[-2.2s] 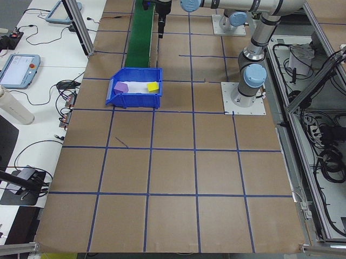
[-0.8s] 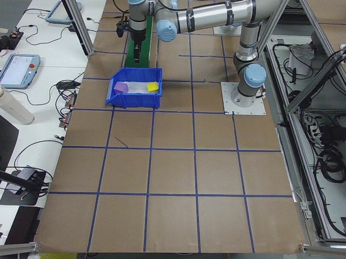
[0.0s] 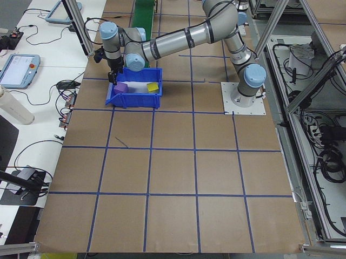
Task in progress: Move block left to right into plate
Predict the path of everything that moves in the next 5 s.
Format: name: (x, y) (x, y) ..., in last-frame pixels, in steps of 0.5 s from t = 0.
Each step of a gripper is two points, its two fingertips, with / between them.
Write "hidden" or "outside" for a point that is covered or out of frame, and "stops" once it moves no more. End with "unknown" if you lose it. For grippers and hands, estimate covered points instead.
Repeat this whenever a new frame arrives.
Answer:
purple block: (121, 88) (121, 88) (122, 85) (122, 77) (122, 70) (125, 64) (131, 60) (136, 56) (136, 53) hidden hidden
robot's left gripper: (115, 84)/(121, 74) (114, 90)/(122, 80) (118, 94)/(123, 87) (119, 93)/(124, 87) (118, 77)/(123, 71) (126, 59)/(129, 53) (131, 61)/(134, 54) (135, 61)/(138, 53) (133, 50)/(136, 40) (131, 62)/(134, 52) (138, 79)/(138, 69)
robot's right gripper: outside outside outside outside outside outside outside outside outside (159, 1)/outside (147, 8)/(148, 2)

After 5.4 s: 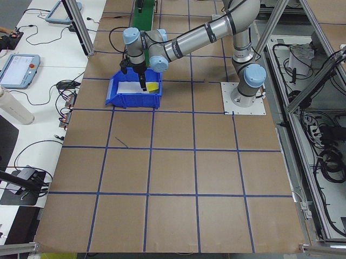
yellow block: (153, 87) (153, 87) (149, 85) (145, 82) (140, 77) (139, 61) (139, 52) (138, 53) (138, 55) (138, 53) (138, 49)
robot's left gripper: (145, 90)/(144, 80) (148, 93)/(147, 83) (152, 94)/(151, 87) (150, 93)/(150, 87) (137, 81)/(138, 76) (137, 55)/(139, 51) (136, 55)/(138, 51) (136, 59)/(140, 53) (135, 58)/(140, 50) (138, 40)/(142, 31) (152, 33)/(156, 24)
robot's right gripper: (140, 14)/(142, 9) (136, 18)/(138, 14) (135, 20)/(138, 16) (135, 23)/(139, 19) (135, 23)/(139, 19) (135, 23)/(139, 19) (136, 25)/(140, 22) (139, 26)/(140, 24) (138, 16)/(139, 13) outside outside

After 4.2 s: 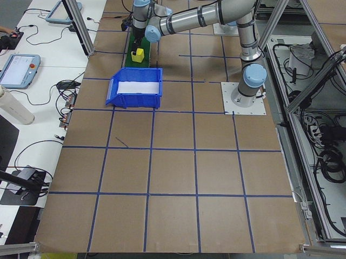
yellow block: (138, 55) (138, 52) (138, 48) (139, 45) (139, 42) (139, 38) (140, 35) (140, 32) (141, 29) (141, 27) (142, 24)
robot's left gripper: (134, 54)/(138, 46) (143, 35)/(146, 25) (157, 35)/(159, 25) (161, 35)/(163, 25) (160, 34)/(162, 24) stops
robot's right gripper: (139, 8)/(140, 5) outside outside outside outside outside outside (147, 3)/outside (141, 7)/(144, 3) (138, 10)/(143, 7) (137, 12)/(143, 10)

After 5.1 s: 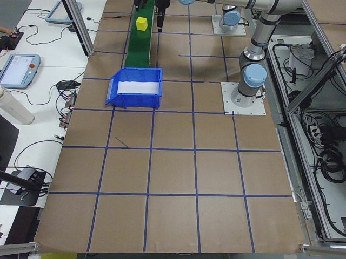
yellow block: (142, 24) (142, 21) (143, 18) (143, 16) (143, 15) hidden hidden hidden hidden hidden hidden
robot's right gripper: (137, 13)/(143, 10) (137, 13)/(143, 11) (137, 15)/(144, 12) (137, 17)/(143, 15) (142, 19)/(144, 17) (144, 6)/(146, 3) outside outside outside outside outside

